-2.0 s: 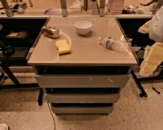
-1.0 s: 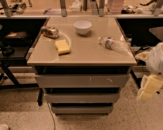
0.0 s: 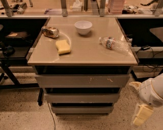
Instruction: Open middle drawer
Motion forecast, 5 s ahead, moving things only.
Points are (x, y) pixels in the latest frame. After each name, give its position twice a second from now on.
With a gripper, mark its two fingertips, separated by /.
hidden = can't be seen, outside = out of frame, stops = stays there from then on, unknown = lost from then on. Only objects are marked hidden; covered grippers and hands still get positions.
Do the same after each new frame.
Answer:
robot gripper: (129, 84)/(135, 124) (121, 91)/(125, 125) (117, 93)/(120, 124) (115, 93)/(118, 124) (112, 92)/(115, 122) (108, 91)/(112, 119) (104, 89)/(108, 116) (103, 88)/(106, 113) (103, 90)/(104, 109) (102, 93)/(103, 105) (103, 96)/(103, 105)

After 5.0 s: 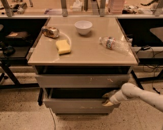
gray wooden drawer: (82, 100) (82, 99) (82, 99) (81, 101) (81, 103) (81, 103) (81, 103) (81, 103) (81, 105) (81, 107) (81, 109)
robot gripper: (103, 96)/(103, 105) (103, 96)/(103, 104) (103, 96)/(103, 105) (104, 100)/(105, 111) (105, 103)/(106, 112) (106, 103)/(106, 112) (106, 104)/(106, 112) (106, 104)/(107, 115) (107, 107)/(110, 124) (109, 111)/(112, 129) (110, 116)/(113, 129)

